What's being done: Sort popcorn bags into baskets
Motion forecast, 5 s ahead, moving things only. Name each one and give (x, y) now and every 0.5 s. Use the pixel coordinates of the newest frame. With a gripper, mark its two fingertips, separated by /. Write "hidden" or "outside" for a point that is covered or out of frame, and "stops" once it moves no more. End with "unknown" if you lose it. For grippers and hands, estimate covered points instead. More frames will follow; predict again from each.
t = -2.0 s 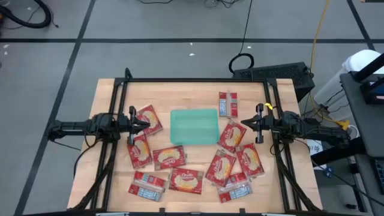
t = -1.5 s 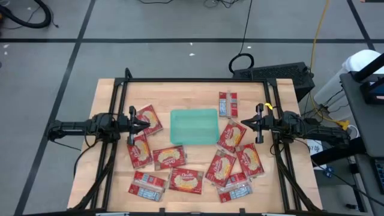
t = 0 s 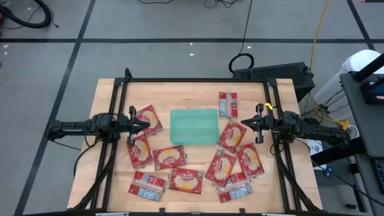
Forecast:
robot's left gripper: (151, 125)/(151, 127) (151, 125)/(151, 127) (151, 125)/(151, 126) (150, 124)/(150, 125) (151, 125)/(151, 127) (151, 125)/(151, 127) (151, 125)/(151, 127) (151, 125)/(151, 127) (151, 124)/(151, 126) (151, 123)/(151, 124) (151, 114)/(151, 116)
robot's right gripper: (241, 122)/(241, 122) (241, 122)/(241, 122) (241, 122)/(241, 122) (241, 122)/(241, 122) (240, 115)/(240, 115) (230, 107)/(230, 107) (225, 110)/(226, 106) (228, 119)/(230, 113) (229, 119)/(231, 113) (232, 116)/(232, 116) (226, 108)/(226, 108)

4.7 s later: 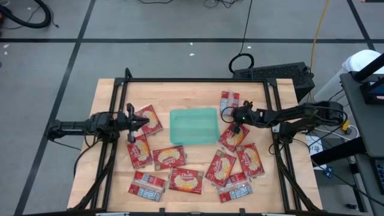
red popcorn bag: (229, 104) (224, 98) (217, 95) (203, 94) (197, 105) (196, 111) (194, 115) (182, 108) (180, 105) (178, 103) (181, 107)
robot's left gripper: (149, 119)/(150, 121) (153, 112)/(153, 113) (167, 105)/(168, 111) (175, 97)/(177, 106) (181, 102)/(182, 112) (188, 106)/(189, 115) (188, 114)/(188, 115) (173, 106)/(173, 107) (170, 106)/(170, 107) (171, 104)/(171, 104) (176, 107)/(176, 108)
robot's right gripper: (231, 115)/(231, 115) (224, 103)/(224, 103) (220, 95)/(220, 95) (211, 96)/(211, 96) (208, 108)/(208, 108) (204, 112)/(204, 112) (202, 113)/(202, 113) (195, 108)/(198, 104) (183, 107)/(190, 97) (186, 106)/(192, 95) (183, 115)/(188, 104)

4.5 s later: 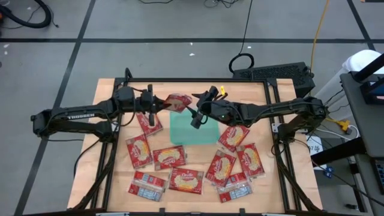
red popcorn bag: (178, 103) (181, 107) (185, 112) (188, 114) (188, 120) (189, 121) (189, 119) (189, 117) (190, 115) (193, 117) (196, 121)
robot's left gripper: (171, 104)/(171, 104) (176, 107)/(176, 108) (180, 113)/(180, 114) (180, 113)/(179, 121) (180, 117)/(179, 122) (180, 122)/(179, 125) (187, 120)/(185, 126) (186, 116)/(186, 117) (189, 116)/(189, 117) (189, 112)/(188, 119) (179, 106)/(180, 115)
robot's right gripper: (186, 106)/(192, 95) (183, 115)/(188, 104) (185, 118)/(186, 114) (190, 118)/(191, 117) (191, 125)/(191, 124) (191, 126)/(191, 126) (191, 126)/(191, 125) (193, 120)/(196, 114) (195, 117)/(197, 113) (200, 117)/(201, 117) (209, 120)/(209, 120)

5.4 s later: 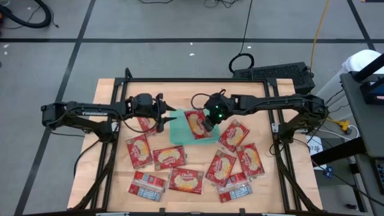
red popcorn bag: (199, 124) (198, 123) (203, 124) (206, 125) stops
robot's left gripper: (176, 111)/(176, 118) (175, 113)/(176, 120) (174, 112)/(175, 119) (174, 112)/(174, 119) (173, 112)/(174, 119) (172, 112)/(173, 119) (173, 112)/(174, 118) (173, 112)/(174, 119) (172, 114)/(173, 121) (171, 116)/(172, 122) (173, 118)/(173, 125)
robot's right gripper: (202, 123)/(202, 123) (201, 123)/(201, 123) (206, 125)/(206, 125) (209, 123)/(210, 123) (208, 127)/(209, 127) (208, 128)/(209, 127) (214, 118)/(218, 117) (199, 123)/(203, 122) (199, 128)/(200, 127) (207, 124)/(207, 124) (211, 124)/(211, 124)

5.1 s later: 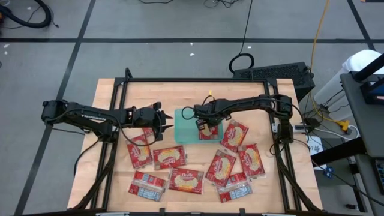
red popcorn bag: (139, 151) (139, 151) (139, 151) (139, 151) (139, 151) (139, 151) (139, 152) (139, 153) (139, 155) (137, 157) (135, 159)
robot's left gripper: (173, 119)/(173, 125) (172, 119)/(173, 125) (153, 118)/(155, 124) (151, 128)/(153, 134) (156, 146)/(157, 152) (154, 145)/(154, 157) (154, 146)/(152, 157) (154, 151)/(151, 162) (155, 153)/(155, 158) (156, 157)/(156, 157) (149, 158)/(149, 158)
robot's right gripper: (212, 124)/(212, 124) (214, 122)/(214, 122) (199, 120)/(199, 120) (191, 135)/(191, 135) (188, 144)/(188, 144) (190, 146)/(190, 146) (190, 148)/(190, 147) (190, 154)/(191, 153) (188, 156)/(189, 155) (187, 149)/(188, 149) (193, 168)/(194, 168)

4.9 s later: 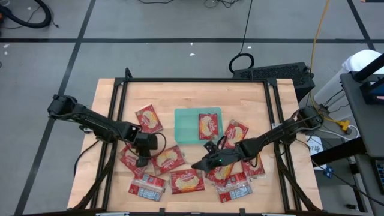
red popcorn bag: (168, 160) (169, 160) (164, 157) (169, 140) (173, 125) (177, 110) (178, 100) (179, 99) (181, 100) (189, 103) (188, 105)
robot's left gripper: (150, 158)/(150, 158) (150, 158)/(150, 158) (157, 152)/(157, 152) (162, 137)/(162, 137) (168, 104)/(168, 104) (175, 102)/(175, 102) (173, 93)/(173, 93) (173, 91)/(173, 91) (174, 92)/(174, 92) (183, 99)/(183, 99) (172, 107)/(172, 108)
robot's right gripper: (191, 167)/(192, 167) (203, 157)/(204, 157) (206, 139)/(207, 139) (205, 124)/(203, 129) (191, 118)/(188, 124) (187, 107)/(182, 114) (189, 108)/(184, 116) (196, 105)/(190, 113) (193, 102)/(187, 110) (191, 97)/(186, 104) (189, 101)/(189, 102)

